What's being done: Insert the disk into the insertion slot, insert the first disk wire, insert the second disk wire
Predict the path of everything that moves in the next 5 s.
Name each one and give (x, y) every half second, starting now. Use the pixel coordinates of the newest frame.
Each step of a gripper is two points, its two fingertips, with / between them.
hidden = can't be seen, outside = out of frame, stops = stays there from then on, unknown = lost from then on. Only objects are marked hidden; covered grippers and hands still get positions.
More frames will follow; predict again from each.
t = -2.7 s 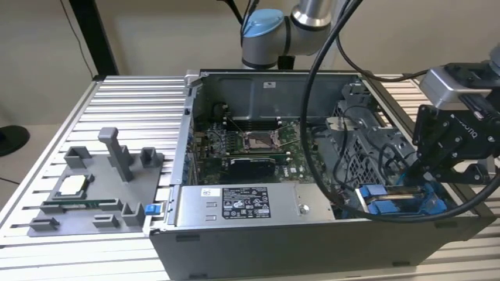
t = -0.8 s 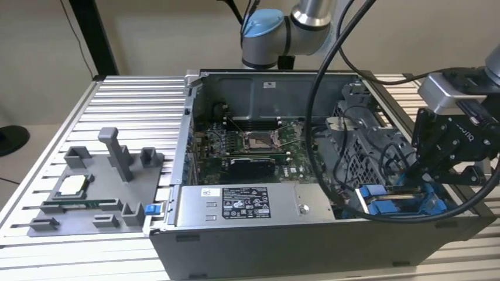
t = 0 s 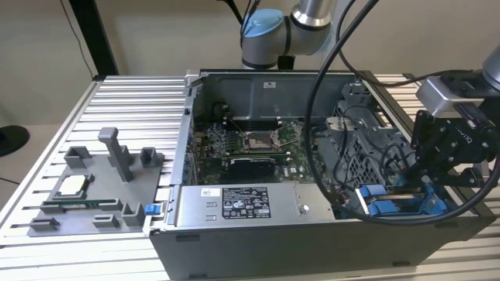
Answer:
gripper: (412, 179)/(412, 179) (411, 180)/(411, 180) (410, 182)/(410, 182) (409, 183)/(409, 183) (401, 156)/(430, 202) (406, 149)/(436, 196) (409, 145)/(440, 192) stops

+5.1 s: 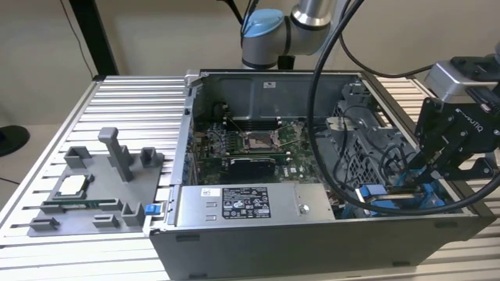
gripper: (409, 145)/(440, 192) (409, 145)/(440, 192) (412, 141)/(444, 188) (418, 136)/(451, 183) (422, 130)/(453, 177) (425, 130)/(456, 178) (427, 131)/(458, 179) (429, 132)/(460, 180) (431, 136)/(463, 184) (430, 138)/(461, 186) (431, 148)/(450, 178)

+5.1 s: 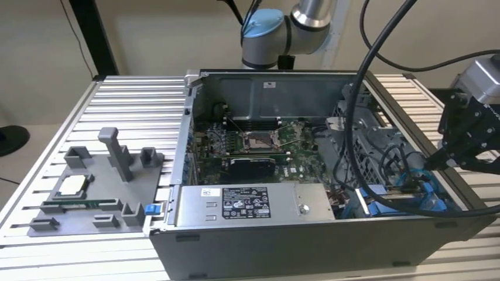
gripper: (435, 164)/(435, 164) (433, 161)/(433, 161) (433, 158)/(433, 158) (428, 153)/(428, 153) (417, 151)/(417, 151) (404, 152)/(404, 152) (401, 156)/(401, 156) (400, 160)/(400, 160) (400, 163)/(400, 163) (399, 166)/(399, 166) (398, 169)/(398, 169)

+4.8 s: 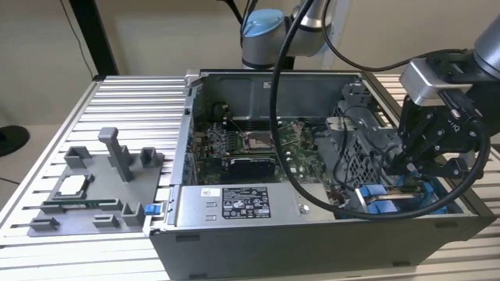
gripper: (398, 168)/(398, 168) (398, 171)/(398, 171) (399, 172)/(399, 172) (399, 172)/(399, 172) (399, 172)/(399, 172) (402, 172)/(402, 172) (404, 174)/(404, 174) (406, 176)/(406, 176) stops

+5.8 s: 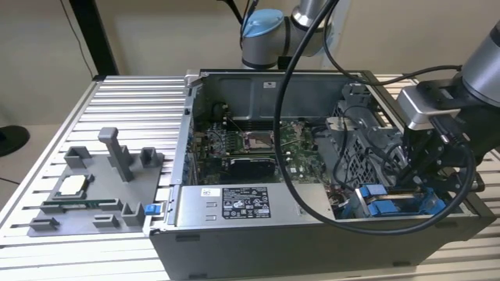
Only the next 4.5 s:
gripper: (406, 179)/(406, 179) (406, 180)/(406, 180) (405, 181)/(405, 181) (404, 182)/(404, 182) (395, 155)/(423, 203) (401, 146)/(431, 196) (406, 138)/(438, 188) (410, 132)/(443, 182) stops

